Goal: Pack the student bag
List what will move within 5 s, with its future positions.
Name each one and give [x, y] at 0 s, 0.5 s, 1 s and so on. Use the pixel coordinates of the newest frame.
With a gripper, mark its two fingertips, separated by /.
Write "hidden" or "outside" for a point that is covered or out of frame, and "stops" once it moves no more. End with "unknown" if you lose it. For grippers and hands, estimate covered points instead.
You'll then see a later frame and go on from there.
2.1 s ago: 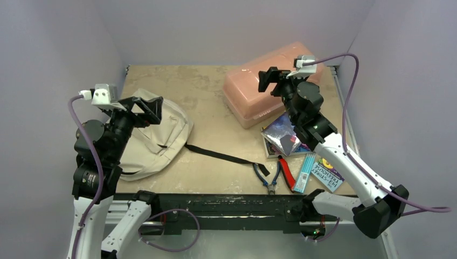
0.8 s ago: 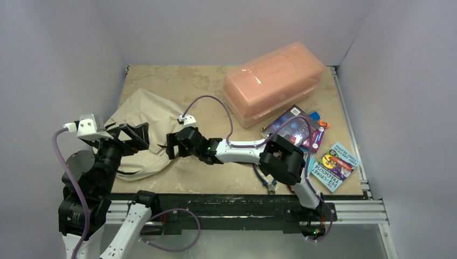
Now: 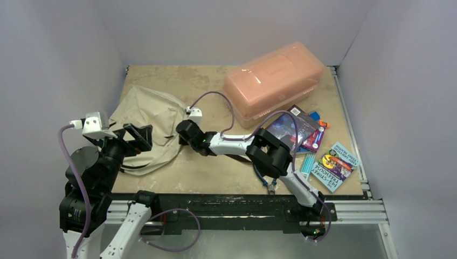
beige backpack with black straps: [148, 129] [153, 118] [157, 108] [159, 104] [166, 111] [178, 121] [185, 124] [178, 119] [171, 107] [172, 108] [175, 113]
robot's left gripper: [126, 128]/[150, 124] [133, 130]/[156, 126] [127, 131]/[151, 127] [111, 136]/[135, 130] [121, 133]/[145, 127] [145, 141]/[166, 133] [156, 162]/[171, 148] [165, 159]/[166, 158] [189, 153]/[189, 153] [145, 142]/[162, 129] [143, 150]/[162, 137]
robot's right gripper: [181, 134]/[181, 134] [184, 100]/[193, 99] [160, 126]/[173, 112] [151, 148]/[155, 132] [166, 142]/[166, 142] [196, 147]/[196, 147] [204, 154]/[204, 154] [195, 145]/[195, 145] [203, 124]/[209, 115] [172, 138]/[181, 124] [175, 148]/[177, 142]

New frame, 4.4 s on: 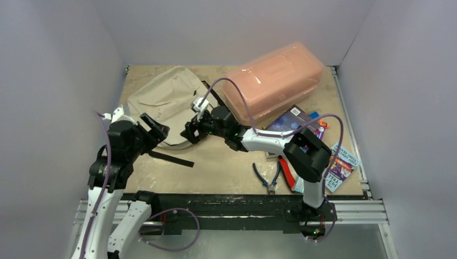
beige backpack with black straps: [171, 107] [175, 112] [178, 118] [181, 123] [181, 122] [180, 118] [180, 117] [183, 119] [187, 125] [186, 129] [181, 130]
robot's left gripper: [155, 138]/[168, 128] [139, 150]/[159, 138] [154, 147]/[164, 132] [162, 152]/[164, 147] [163, 150]/[163, 150] [162, 141]/[162, 141] [162, 139]/[162, 139] [162, 138]/[162, 138] [160, 144]/[160, 144] [153, 149]/[153, 149] [149, 150]/[156, 141]
robot's right gripper: [180, 134]/[190, 121] [170, 150]/[174, 140] [186, 155]/[186, 155] [188, 159]/[188, 159] [170, 156]/[173, 148] [171, 145]/[172, 139] [170, 147]/[169, 137] [167, 145]/[167, 143] [172, 146]/[172, 146] [196, 153]/[196, 153] [201, 155]/[201, 155]

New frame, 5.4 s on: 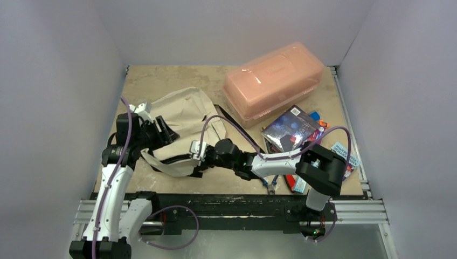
beige backpack with black straps: [182, 131] [182, 131] [182, 131] [182, 131] [182, 131] [182, 131] [182, 131] [180, 132] [174, 136] [165, 138] [169, 145]
robot's left gripper: [169, 140]/[178, 136] [183, 153]/[192, 148] [189, 156]/[197, 151] [179, 161]/[187, 152] [175, 163]/[184, 148] [183, 160]/[188, 149] [185, 161]/[190, 151] [177, 153]/[177, 153] [157, 147]/[157, 147] [147, 144]/[147, 144] [159, 145]/[169, 138]
robot's right gripper: [195, 155]/[195, 155] [197, 153]/[197, 153] [196, 153]/[196, 153] [197, 152]/[197, 152] [197, 153]/[197, 153] [197, 153]/[197, 153] [197, 155]/[197, 155] [202, 153]/[202, 153] [214, 147]/[214, 147] [208, 136]/[208, 136] [208, 139]/[208, 139]

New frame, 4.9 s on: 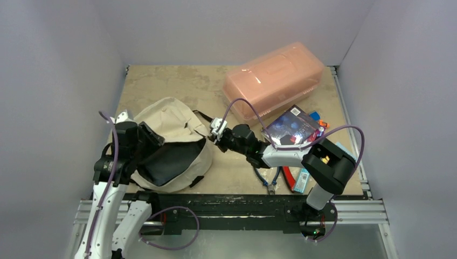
robot's left gripper: [156, 143]/[162, 138] [180, 136]/[194, 133] [187, 130]/[199, 129] [193, 145]/[199, 147] [189, 140]/[189, 140] [186, 138]/[186, 138] [185, 136]/[185, 136] [184, 132]/[184, 132] [180, 120]/[180, 120] [189, 120]/[189, 120] [187, 145]/[195, 146]
robot's right gripper: [208, 138]/[208, 138] [204, 143]/[204, 143] [205, 144]/[205, 144] [205, 144]/[205, 144] [207, 138]/[207, 138] [204, 122]/[204, 122] [196, 116]/[196, 116] [209, 116]/[218, 109] [215, 133]/[226, 127] [218, 132]/[227, 127] [200, 146]/[209, 143]

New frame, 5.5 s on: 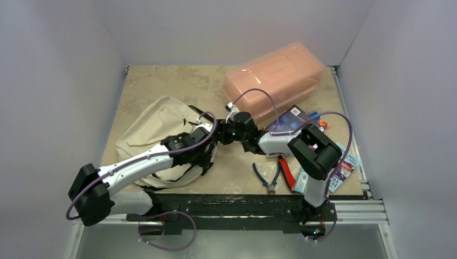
beige backpack with black straps: [166, 143] [167, 143] [173, 143] [175, 143] stops
dark blue glossy book: [292, 130] [292, 130] [292, 130] [291, 130] [290, 131] [289, 131] [288, 131] [287, 131] [291, 128] [314, 123] [302, 119]
robot's left gripper: [188, 155]/[205, 160] [187, 150]/[187, 150] [170, 129]/[170, 129] [175, 122]/[175, 122] [177, 124]/[177, 124] [179, 124]/[179, 124] stops
robot's right gripper: [204, 139]/[214, 138] [210, 138]/[220, 137] [232, 127]/[243, 126] [271, 135]/[283, 143] [288, 133]/[295, 144] [290, 139]/[300, 151] [286, 142]/[293, 151] [285, 140]/[291, 149] [287, 143]/[288, 143] [310, 138]/[312, 140] [322, 113]/[324, 115]

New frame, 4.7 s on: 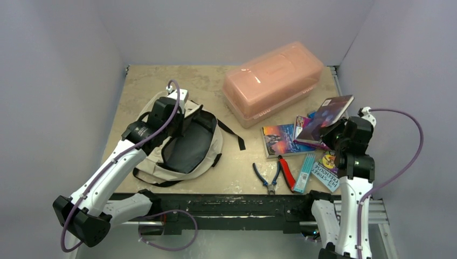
beige backpack with black straps: [178, 141] [177, 140] [176, 139] [176, 138] [176, 136] [175, 134] [171, 132] [171, 132] [171, 132] [168, 130] [162, 125]
dark blue glossy book: [325, 120] [282, 119] [239, 117] [214, 133] [195, 146] [187, 142] [185, 140] [183, 140] [183, 139] [183, 137] [179, 132]
robot's left gripper: [182, 126]/[182, 126] [178, 124]/[178, 124] [167, 120]/[167, 120] [165, 112]/[165, 112] [174, 115]/[174, 115] [178, 116]/[178, 116] [178, 118]/[178, 118] [181, 119]/[181, 119] stops
robot's right gripper: [322, 129]/[324, 131] [316, 86]/[318, 86] [240, 91]/[241, 91] [232, 133]/[234, 133] [208, 142]/[209, 143] [191, 130]/[193, 131] [193, 126]/[204, 127] [192, 137]/[199, 137] [188, 151]/[192, 151] [191, 151]/[199, 153] [185, 142]/[187, 143]

